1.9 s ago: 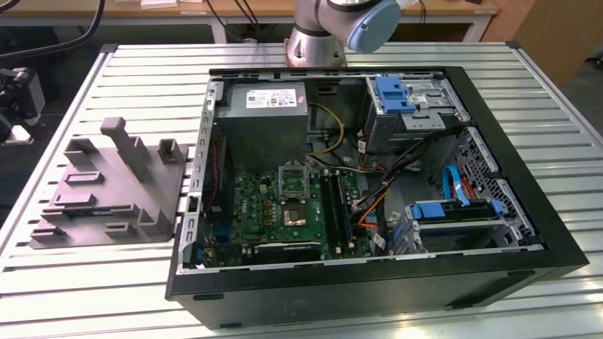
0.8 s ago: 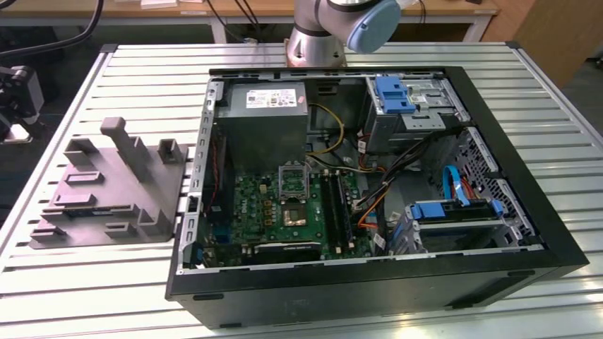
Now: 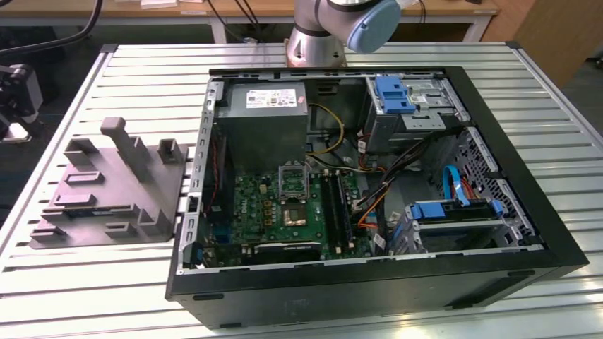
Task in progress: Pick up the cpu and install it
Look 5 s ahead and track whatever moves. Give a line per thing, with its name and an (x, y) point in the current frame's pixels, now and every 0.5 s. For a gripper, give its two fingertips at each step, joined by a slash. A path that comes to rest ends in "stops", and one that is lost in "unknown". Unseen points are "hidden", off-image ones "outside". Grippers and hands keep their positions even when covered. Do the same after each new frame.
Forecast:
silver CPU chip: (14, 132) (13, 131) (12, 130) (11, 129) (10, 128) (9, 127) (7, 126) (6, 124) stops
gripper: (41, 140)/(13, 142) (40, 139)/(12, 141) (39, 138)/(11, 140) (38, 137)/(9, 139) (37, 135)/(8, 138) (36, 134)/(7, 137) (35, 133)/(6, 135) (33, 132)/(4, 134) (32, 130)/(2, 132) stops

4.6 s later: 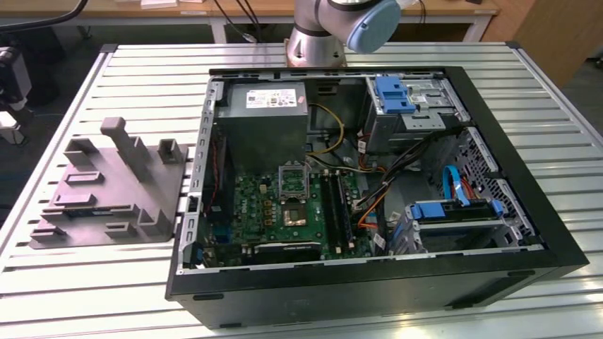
silver CPU chip: (3, 121) (2, 120) (1, 119) (1, 118) (0, 116) (0, 115) (0, 114) stops
gripper: (30, 129)/(1, 131) (30, 128)/outside (29, 127)/outside (28, 126)/outside (26, 124)/outside (24, 122)/outside (22, 120)/outside (20, 118)/outside (17, 115)/outside stops

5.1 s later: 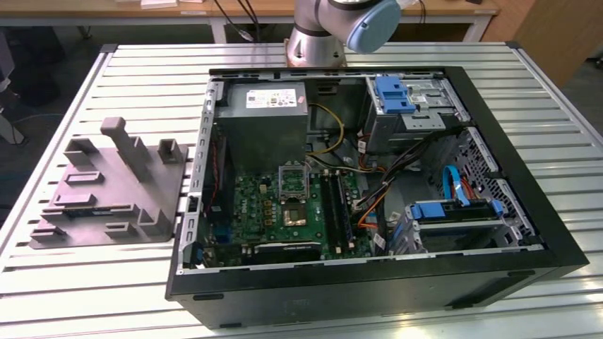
gripper: (15, 113)/outside (14, 112)/outside (13, 111)/outside (20, 110)/outside (21, 111)/outside (22, 112)/outside (25, 112)/outside (27, 111)/outside stops

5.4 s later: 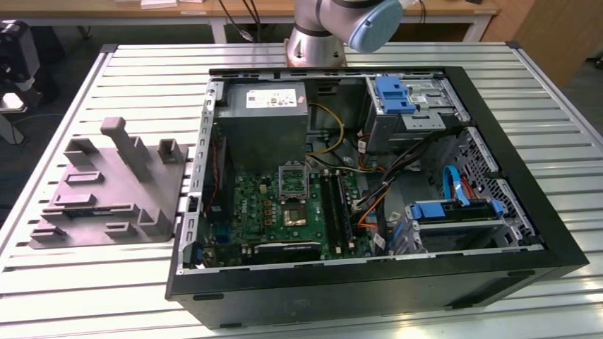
silver CPU chip: (11, 103) (16, 103) (19, 103) (21, 103) (22, 103) (23, 103) (24, 103) stops
gripper: (32, 111)/(0, 113) (42, 111)/(11, 113) (44, 111)/(13, 112) (46, 111)/(15, 112) (46, 111)/(15, 112) (47, 111)/(16, 112) stops

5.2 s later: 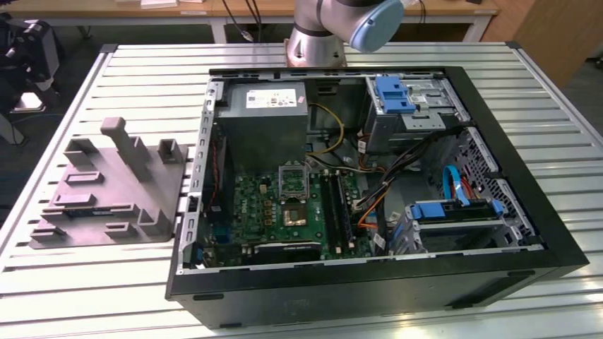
silver CPU chip: (29, 103) (30, 103) (31, 103) (33, 103) (34, 103) (36, 102) (38, 102) (39, 102) (41, 102) stops
gripper: (52, 110)/(21, 112) (55, 110)/(24, 112) (56, 110)/(24, 112) (56, 110)/(25, 112) (57, 110)/(26, 112) (58, 110)/(27, 112) (61, 110)/(30, 112) (62, 110)/(31, 112) (63, 110)/(32, 112) (66, 110)/(35, 111) (68, 109)/(37, 111)

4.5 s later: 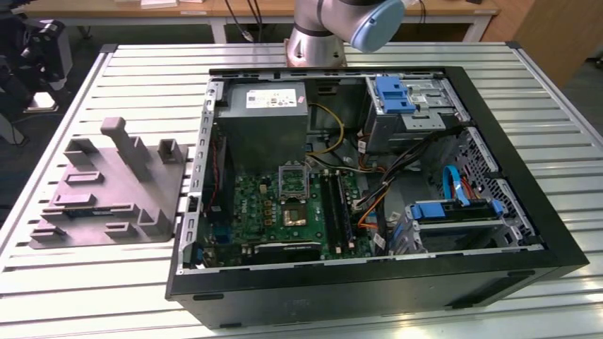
silver CPU chip: (42, 102) (44, 102) (47, 102) (50, 102) (51, 101) (52, 101) (53, 101) (54, 101) (57, 101) stops
gripper: (66, 110)/(35, 111) (68, 109)/(37, 111) (68, 109)/(37, 111) (72, 109)/(42, 111) (73, 109)/(43, 111) (74, 109)/(43, 111) (75, 109)/(45, 111) (77, 109)/(46, 111) (79, 109)/(48, 111) stops

